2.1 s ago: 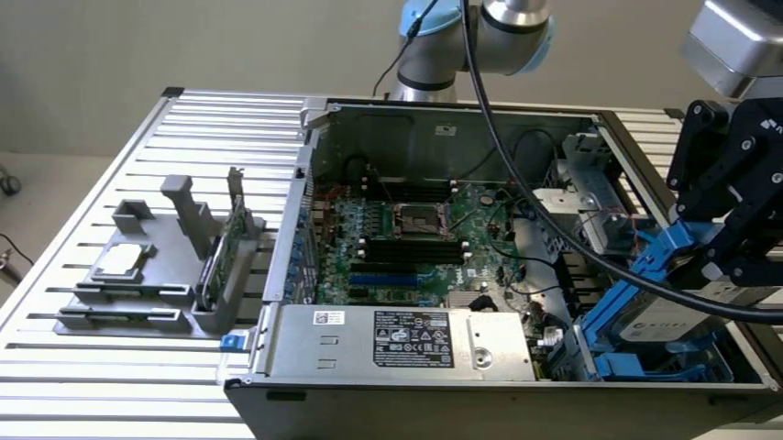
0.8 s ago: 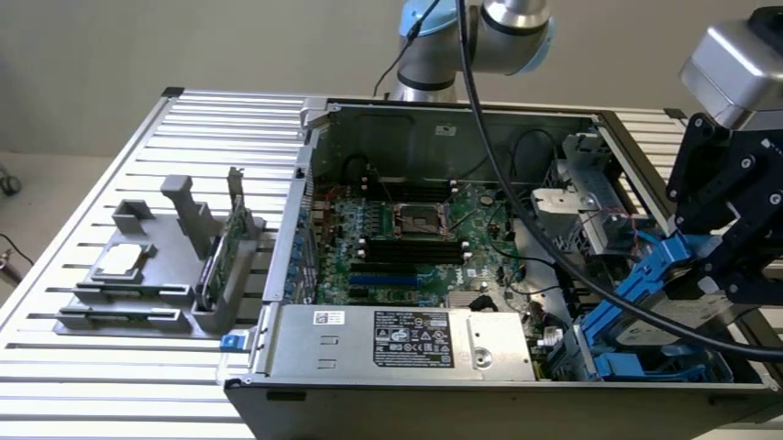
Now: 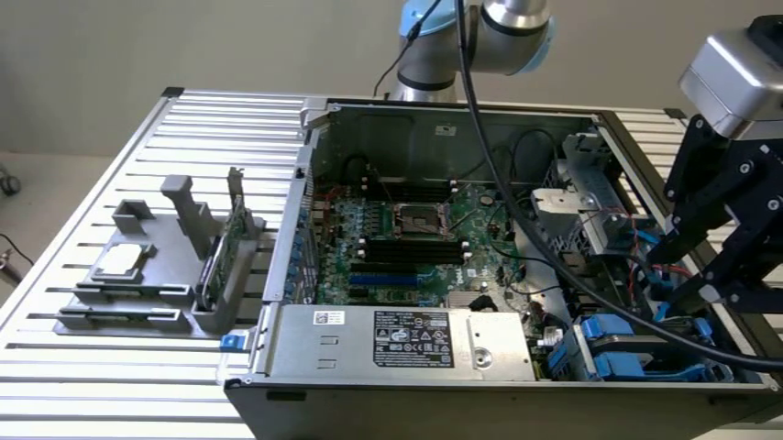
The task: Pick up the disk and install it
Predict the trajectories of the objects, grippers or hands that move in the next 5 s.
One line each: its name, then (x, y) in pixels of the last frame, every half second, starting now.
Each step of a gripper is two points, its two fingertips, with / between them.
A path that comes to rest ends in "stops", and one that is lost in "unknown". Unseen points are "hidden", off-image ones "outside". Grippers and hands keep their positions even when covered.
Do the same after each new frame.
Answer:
gripper: (665, 270)/(686, 310) (664, 270)/(684, 310) (671, 269)/(692, 309) (671, 260)/(691, 299) (671, 257)/(691, 295) (671, 257)/(691, 294) (671, 257)/(691, 295) (671, 257)/(691, 294) (671, 257)/(691, 295) (676, 269)/(687, 288) (680, 285)/(680, 285)

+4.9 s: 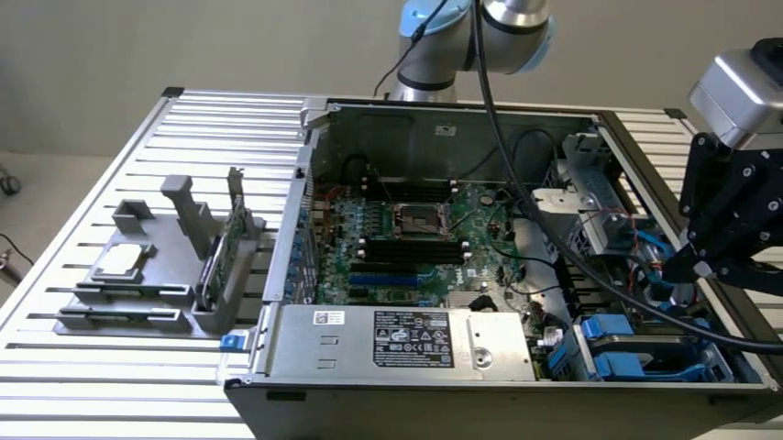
gripper: (680, 283)/(681, 284) (676, 290)/(676, 291) (670, 296)/(671, 297) (665, 302)/(665, 303) (661, 308)/(661, 309) (657, 313)/(657, 314) (654, 319)/(655, 319) (651, 324)/(651, 325) (645, 329)/(646, 330) stops

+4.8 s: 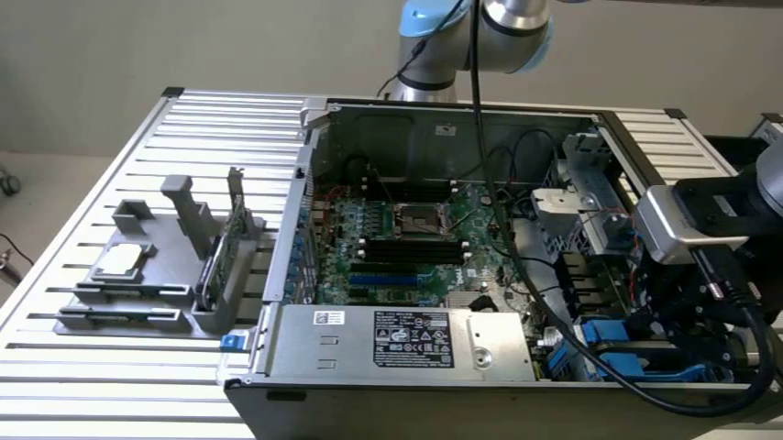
gripper: (641, 337)/(642, 337) (651, 327)/(651, 328) (665, 314)/(666, 315) (674, 306)/(674, 307) (674, 305)/(674, 306) (676, 305)/(676, 306) (677, 305)/(678, 306) (679, 306)/(680, 306) (681, 306)/(681, 307) stops

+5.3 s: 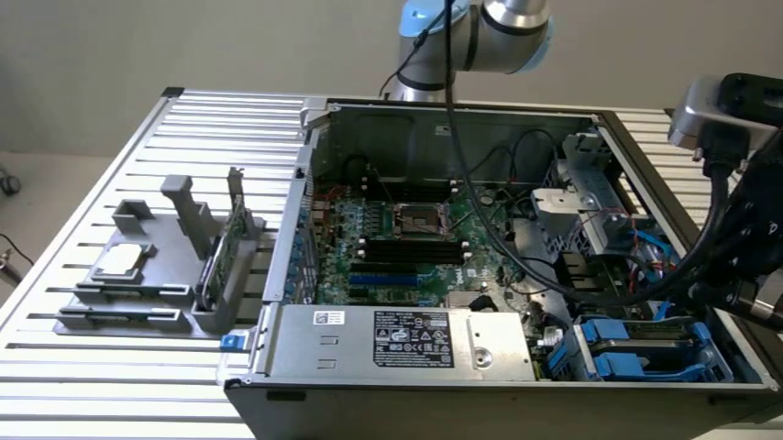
gripper: (688, 308)/(688, 309) (690, 309)/(690, 310) (693, 310)/(693, 311) (695, 312)/(695, 312) (697, 313)/(697, 314) (699, 315)/(699, 315) (701, 317)/(701, 317) (706, 317)/(698, 321) (711, 317)/(696, 324) (713, 320)/(697, 325) (715, 322)/(697, 326)

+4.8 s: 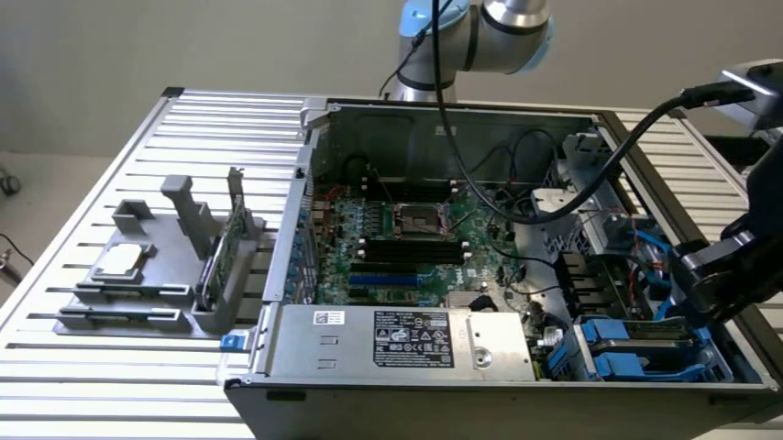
gripper: (715, 321)/(697, 325) (716, 324)/(698, 327) (718, 327)/(698, 328) (719, 330)/(699, 329) (720, 334)/(698, 331) (720, 337)/(698, 333) (719, 337)/(697, 333) (718, 335)/(696, 331) (718, 328)/(697, 323) (713, 317)/(693, 312) (713, 316)/(693, 310)

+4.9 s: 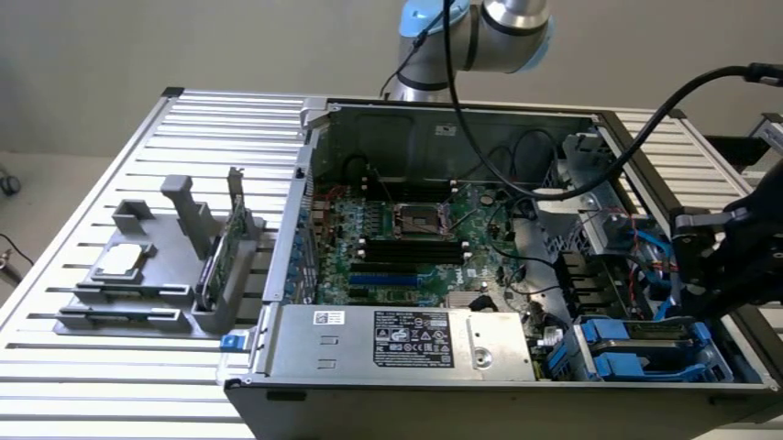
gripper: (713, 316)/(693, 310) (714, 317)/(693, 311) (715, 320)/(694, 312) (716, 322)/(695, 313) (717, 324)/(696, 315) (718, 326)/(697, 316) (719, 329)/(698, 317) (719, 330)/(698, 318) (714, 328)/(694, 316) (708, 324)/(689, 312) (704, 319)/(686, 307)

